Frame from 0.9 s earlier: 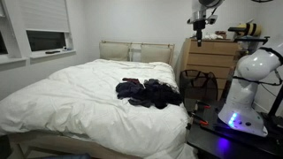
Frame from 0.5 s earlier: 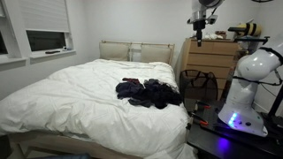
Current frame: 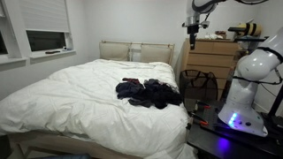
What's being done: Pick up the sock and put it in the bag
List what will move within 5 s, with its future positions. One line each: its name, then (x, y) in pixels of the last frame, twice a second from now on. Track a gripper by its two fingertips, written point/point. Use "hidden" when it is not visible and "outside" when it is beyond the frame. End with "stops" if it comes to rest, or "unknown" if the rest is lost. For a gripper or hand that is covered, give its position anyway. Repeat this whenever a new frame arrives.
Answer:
pale sock: (170, 87) (170, 87) (170, 87) (170, 87) (170, 87) (170, 87) (170, 87) (170, 87) (171, 87) (172, 84) (174, 76)
gripper: (192, 50)/(192, 50) (186, 57)/(184, 59) (184, 63)/(182, 66) (182, 69)/(178, 72) (180, 74)/(176, 78) (180, 80)/(176, 84) (178, 82)/(174, 87) (176, 84)/(173, 88) (175, 86)/(174, 87) (175, 83)/(175, 84) (178, 68)/(177, 68)

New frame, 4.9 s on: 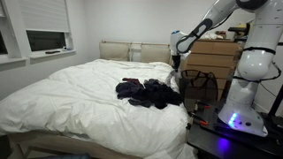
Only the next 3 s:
pale sock: (173, 78) (177, 69) (185, 63) (194, 56) hidden hidden hidden
gripper: (177, 72)/(176, 72) (182, 59)/(182, 59) (191, 50)/(191, 50) (201, 45)/(201, 45) (207, 46)/(206, 46) (209, 45)/(204, 48) (205, 44)/(197, 49)

